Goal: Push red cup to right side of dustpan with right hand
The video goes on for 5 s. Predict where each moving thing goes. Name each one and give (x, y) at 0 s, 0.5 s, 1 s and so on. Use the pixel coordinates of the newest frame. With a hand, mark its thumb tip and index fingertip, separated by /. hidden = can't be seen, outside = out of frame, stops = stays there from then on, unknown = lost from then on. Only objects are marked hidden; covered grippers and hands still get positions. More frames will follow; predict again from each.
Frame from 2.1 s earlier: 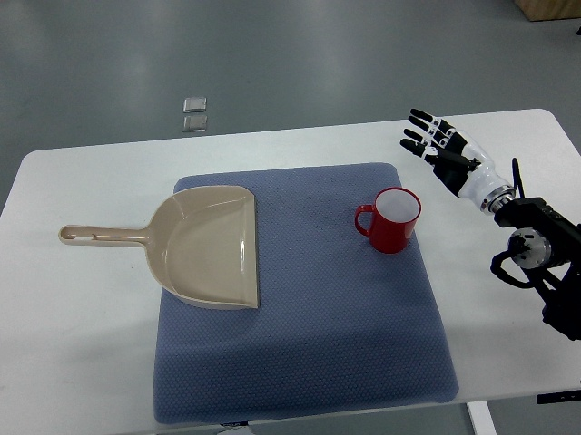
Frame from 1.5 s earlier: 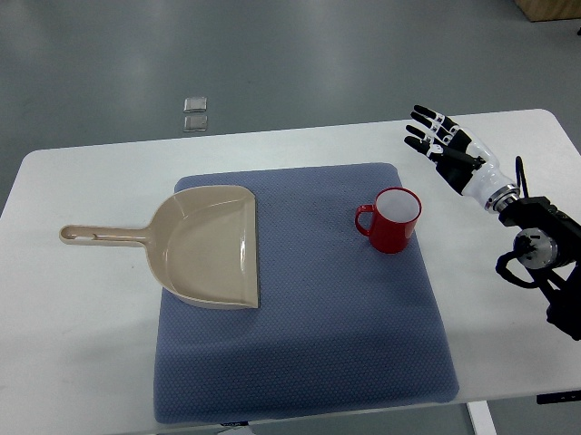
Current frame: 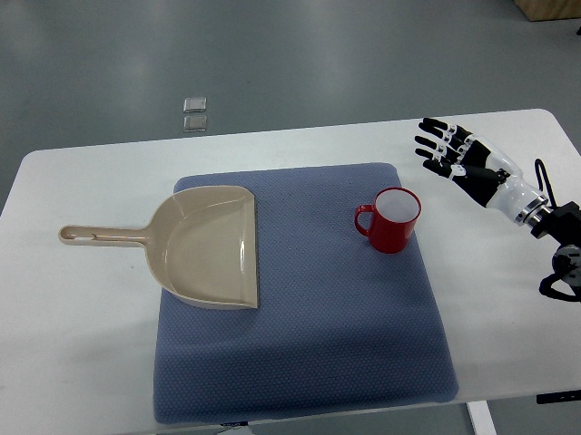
red cup: (391, 220) (391, 220) (391, 220) (391, 220) (391, 220) (391, 220) (391, 220) (389, 221) (385, 222) (377, 225) (364, 229)
right robot hand: (430, 166)/(423, 120) (423, 185)/(415, 137) (416, 204)/(407, 155) (409, 220)/(400, 169) (402, 223)/(394, 173) (395, 229)/(388, 178) (387, 230)/(382, 179) (378, 234)/(373, 184) (372, 235)/(367, 185) (363, 236)/(358, 187) (351, 239)/(346, 191)

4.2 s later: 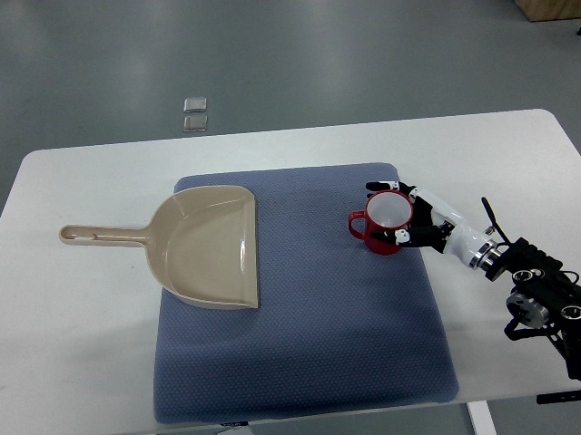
red cup: (384, 222) (372, 226) (359, 230) (346, 235) (326, 243) (307, 251) (295, 257) (290, 263) (286, 266) (283, 270) (282, 271)
right robot hand: (370, 235)/(366, 185) (358, 237)/(353, 188) (346, 240)/(341, 192) (333, 243)/(326, 196) (313, 250)/(306, 202) (294, 257)/(286, 208) (283, 264)/(273, 214) (277, 271)/(266, 221) (274, 275)/(262, 225) (271, 279)/(258, 229) (269, 282)/(257, 232)

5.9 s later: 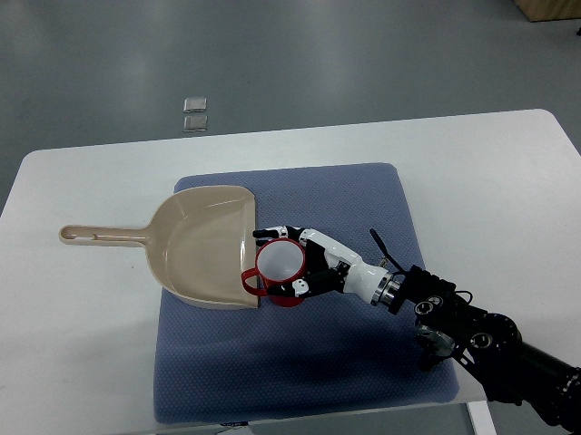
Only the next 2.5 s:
right robot hand: (266, 289)/(252, 234) (272, 289)/(258, 233) (279, 289)/(264, 233) (289, 287)/(273, 231) (311, 276)/(296, 221) (334, 265)/(319, 211)

